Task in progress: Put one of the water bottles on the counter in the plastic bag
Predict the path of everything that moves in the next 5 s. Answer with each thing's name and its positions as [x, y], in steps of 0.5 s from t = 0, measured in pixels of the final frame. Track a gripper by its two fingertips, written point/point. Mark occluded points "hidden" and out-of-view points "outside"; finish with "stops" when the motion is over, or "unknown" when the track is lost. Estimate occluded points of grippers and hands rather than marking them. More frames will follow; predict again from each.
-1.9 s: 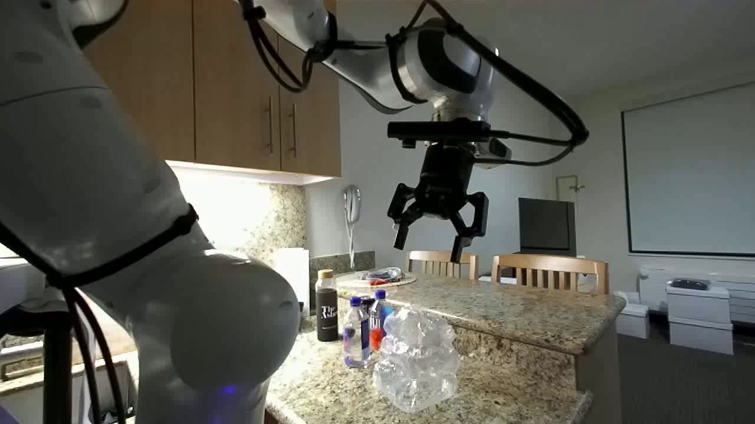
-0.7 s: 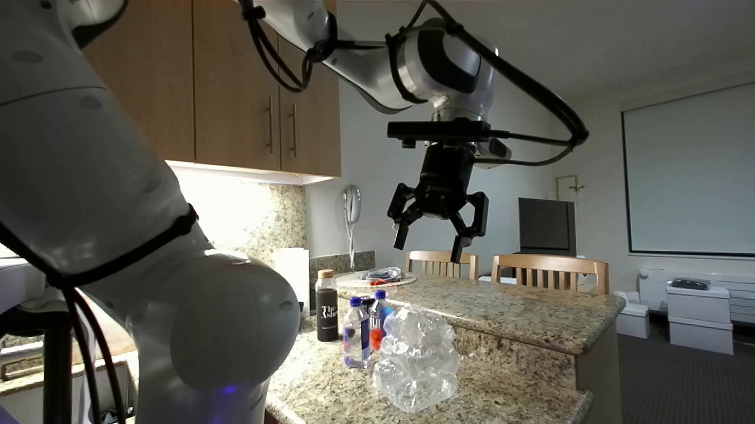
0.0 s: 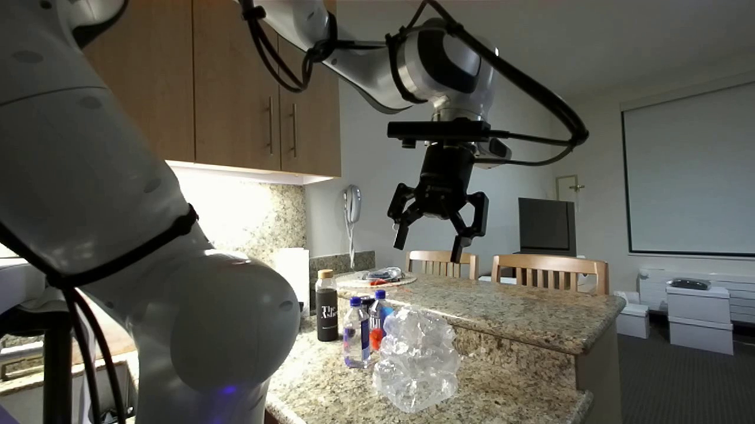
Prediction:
gripper: [453, 262]/[401, 250] [454, 262]/[402, 250] [465, 245]/[417, 244] [443, 244]/[404, 246] [424, 251]/[388, 251] [424, 251]/[388, 251] [414, 255]/[380, 255] [402, 270]/[372, 271] [392, 284]/[366, 284] [394, 294]/[369, 296] [396, 296]/[373, 298]

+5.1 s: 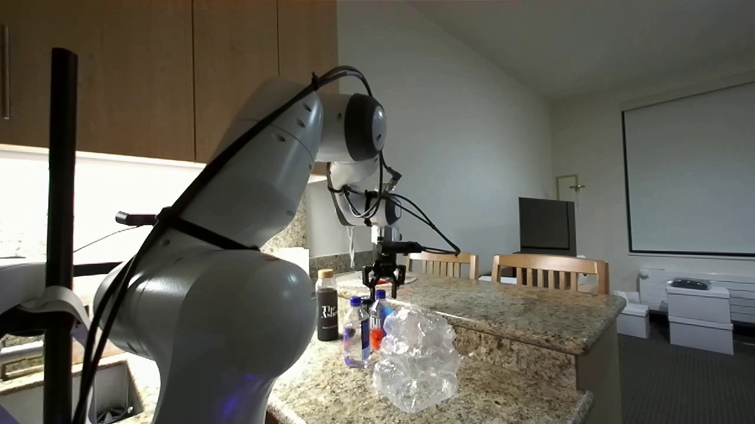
water bottle with red and blue label: [382, 325] [384, 325] [386, 325] [386, 325] [386, 325] [385, 325] [383, 324] [380, 312] [387, 290] [393, 277] [402, 274]
gripper: [394, 298]/[374, 299] [392, 300]/[375, 301] [395, 295]/[370, 297] [396, 291]/[370, 292] [395, 293]/[369, 294] [394, 297]/[371, 297] [387, 300]/[377, 300] [382, 291]/[371, 290] [391, 264]/[381, 264] [400, 249]/[389, 249] [405, 249]/[394, 249]

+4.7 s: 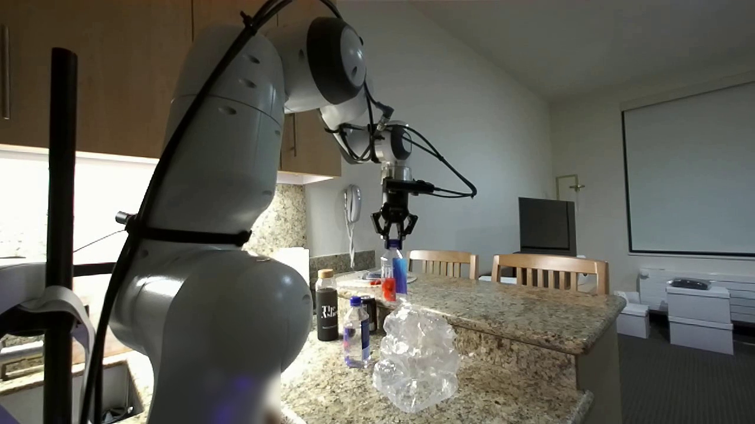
water bottle with red and blue label: [394, 276] [406, 273] [416, 270] [420, 272] [418, 280] [412, 294] [408, 308] [410, 318] [410, 333] [420, 347] [420, 345]
gripper: [399, 249]/[388, 249] [411, 247]/[400, 247] [422, 242]/[410, 242] [425, 241]/[412, 241] [427, 247]/[413, 247] [419, 263]/[404, 261] [417, 274]/[402, 272] [414, 283]/[400, 282] [412, 296]/[398, 296] [424, 311]/[410, 312] [425, 314]/[411, 315]

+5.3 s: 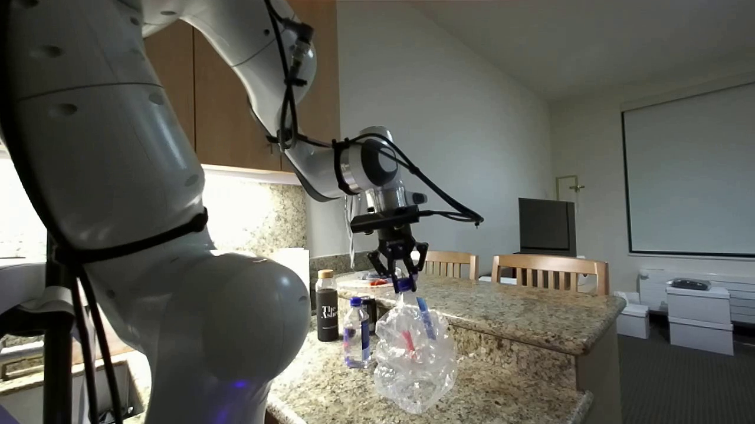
water bottle with red and blue label: [414, 329] [405, 331] [403, 331] [401, 336] [400, 347] [402, 353] [405, 360] [410, 363] stops
gripper: [414, 291]/[400, 293] [407, 295]/[393, 295] [406, 293]/[392, 292] [405, 300]/[391, 299] [404, 309]/[390, 308] [408, 313]/[394, 312] [410, 321]/[396, 320] [418, 321]/[388, 319] [422, 317]/[384, 316] [423, 311]/[386, 310] [425, 297]/[389, 298]

